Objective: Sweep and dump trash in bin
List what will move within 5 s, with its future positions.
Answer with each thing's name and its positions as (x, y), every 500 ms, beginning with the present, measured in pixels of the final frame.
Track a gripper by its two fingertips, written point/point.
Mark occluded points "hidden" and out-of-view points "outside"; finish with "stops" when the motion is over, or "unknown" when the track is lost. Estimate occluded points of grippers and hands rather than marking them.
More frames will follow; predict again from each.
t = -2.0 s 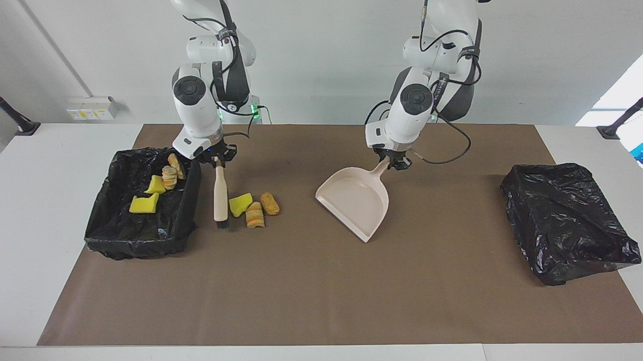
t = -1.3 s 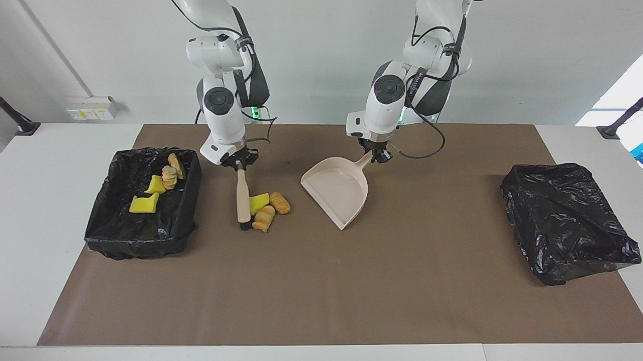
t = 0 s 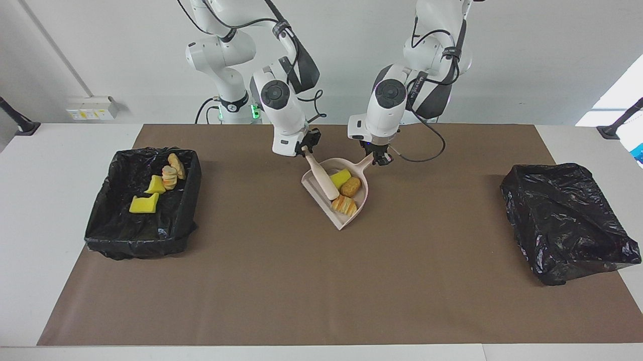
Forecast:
beige hand brush: (321, 178) (307, 177) (297, 170) (302, 161) (325, 154) (348, 152) stops
beige dustpan: (338, 190) (347, 196) (353, 202) (368, 203) (412, 196) (479, 190) (540, 183) (579, 178) (596, 176) (602, 182) (611, 188)
yellow sponge piece: (340, 178) (344, 186) (350, 193) (364, 193) (405, 186) (470, 180) (531, 173) (570, 170) (584, 170) (567, 179) (549, 189)
striped croissant: (345, 206) (351, 213) (361, 221) (378, 221) (424, 215) (489, 209) (549, 203) (581, 198) (588, 199) (568, 211) (548, 225)
brown oval bread roll: (351, 188) (358, 193) (365, 198) (380, 198) (424, 190) (491, 185) (552, 181) (592, 178) (603, 180) (581, 192) (557, 205)
robot's left gripper: (369, 157)/(375, 163) (373, 161)/(380, 167) (377, 165)/(385, 171) (392, 162)/(400, 167) (438, 152)/(447, 157) (511, 148)/(520, 154) (576, 146)/(586, 153) (635, 142)/outside outside outside outside
robot's right gripper: (304, 155)/(310, 151) (289, 153)/(296, 150) (288, 143)/(296, 142) (290, 134)/(298, 133) (323, 129)/(329, 129) (344, 130)/(350, 130) (342, 130)/(351, 130) (330, 127)/(355, 125) (298, 135)/(326, 129) (254, 151)/(285, 143) (196, 160)/(230, 155)

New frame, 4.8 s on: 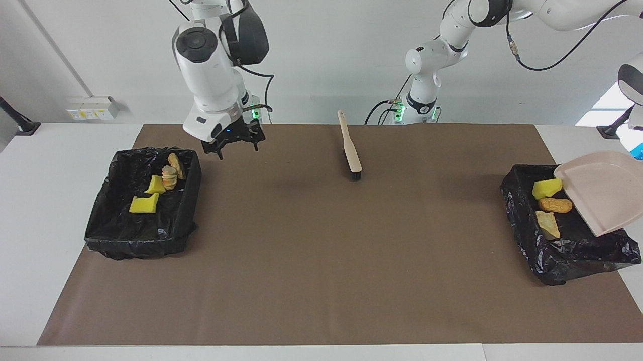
beige dustpan: (607, 189) (617, 188) (594, 191) (560, 196) (500, 204) (445, 213) (403, 221) (385, 226) (375, 228) (370, 228) (359, 226)
robot's left gripper: outside outside outside (584, 144)/(596, 149) (509, 151)/(520, 155) (452, 161)/(463, 164) (398, 170)/(409, 172) (381, 177)/(391, 179) (376, 180)/(385, 182) (369, 178)/(378, 181) (361, 180)/(371, 183)
robot's right gripper: (222, 157)/(254, 150) (159, 164)/(194, 163) (142, 140)/(178, 141) stops

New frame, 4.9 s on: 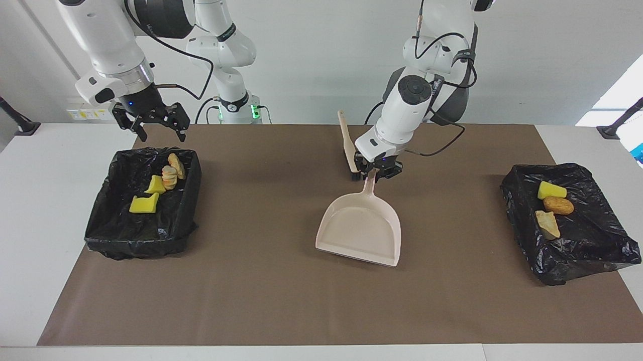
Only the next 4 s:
beige dustpan: (360, 226) (353, 232) (350, 236) stops
robot's left gripper: (364, 179)/(373, 182) (352, 188)/(361, 190) (351, 196)/(360, 198) (361, 189)/(385, 193) (423, 166)/(451, 168) (467, 149)/(497, 149) (488, 111)/(523, 110) (482, 119)/(516, 118) (488, 118)/(521, 117)

